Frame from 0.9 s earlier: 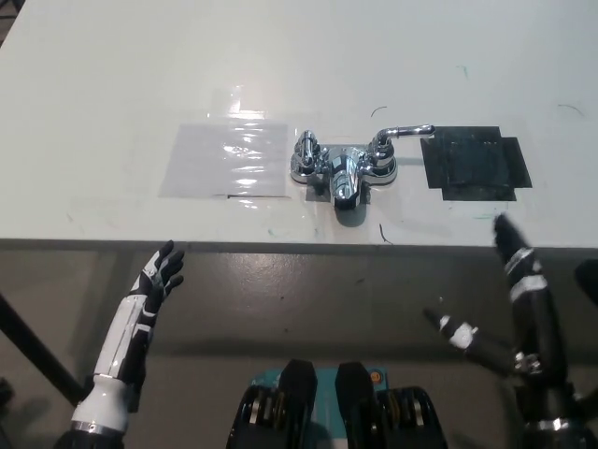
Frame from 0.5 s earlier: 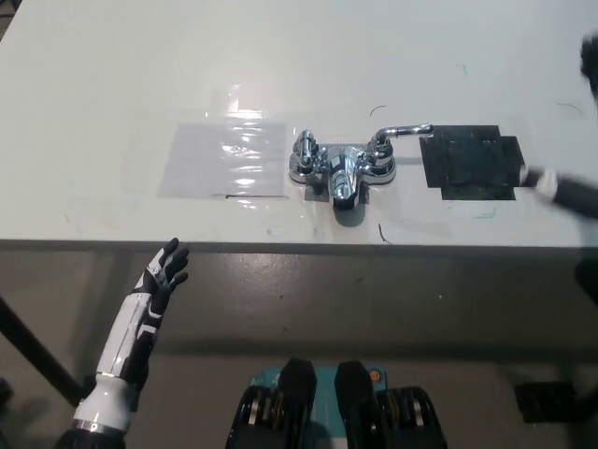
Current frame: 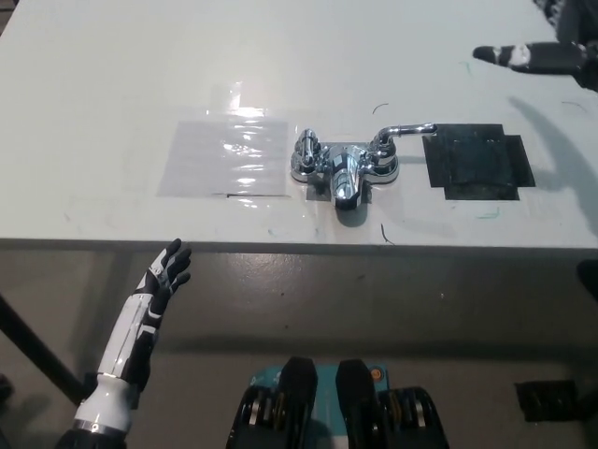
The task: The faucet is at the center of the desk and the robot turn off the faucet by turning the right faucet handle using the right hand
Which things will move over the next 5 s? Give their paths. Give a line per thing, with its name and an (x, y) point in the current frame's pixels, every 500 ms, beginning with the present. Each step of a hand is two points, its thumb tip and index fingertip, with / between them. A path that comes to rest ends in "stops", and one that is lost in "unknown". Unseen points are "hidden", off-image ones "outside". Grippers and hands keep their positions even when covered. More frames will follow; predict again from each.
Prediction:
chrome faucet handle: (397, 138) (397, 138) (397, 138) (397, 138) (397, 138) (397, 138) (393, 139) (386, 141) (381, 144) (379, 147) (378, 150)
left robot hand: (166, 287)/(179, 239) (168, 286)/(182, 237) (170, 288)/(186, 237) (174, 289)/(191, 239) (178, 291)/(196, 240) (182, 291)/(198, 241) (187, 292)/(199, 241) (193, 294)/(199, 241) (196, 293)/(199, 240) stops
right robot hand: (473, 53)/(523, 0) (429, 71)/(445, 6) (395, 110)/(403, 35) (382, 142)/(388, 67) (384, 170)/(387, 98) (387, 177)/(389, 107) (378, 168)/(379, 98) (366, 165)/(368, 93) (357, 173)/(369, 97) (341, 175)/(377, 99) (320, 169)/(381, 96)

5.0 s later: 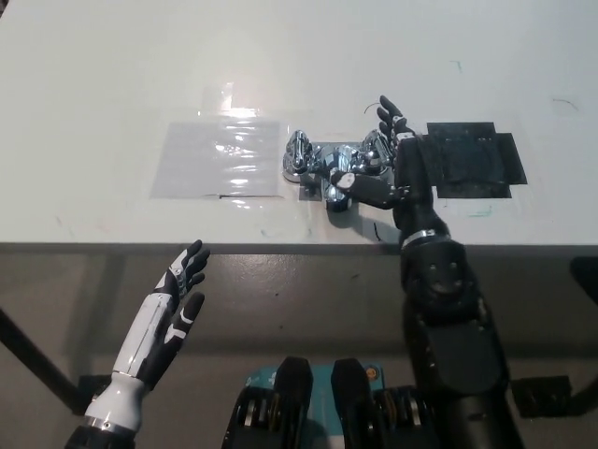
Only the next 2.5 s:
left robot hand: (200, 293)/(201, 240) (197, 291)/(199, 239) (195, 295)/(196, 242) (195, 299)/(195, 246) (195, 305)/(194, 252) (192, 313)/(190, 260)
right robot hand: (320, 169)/(381, 96) (294, 129)/(378, 54) (300, 104)/(396, 27) (409, 74)/(550, 5) (461, 223)/(589, 109) (440, 330)/(526, 226)

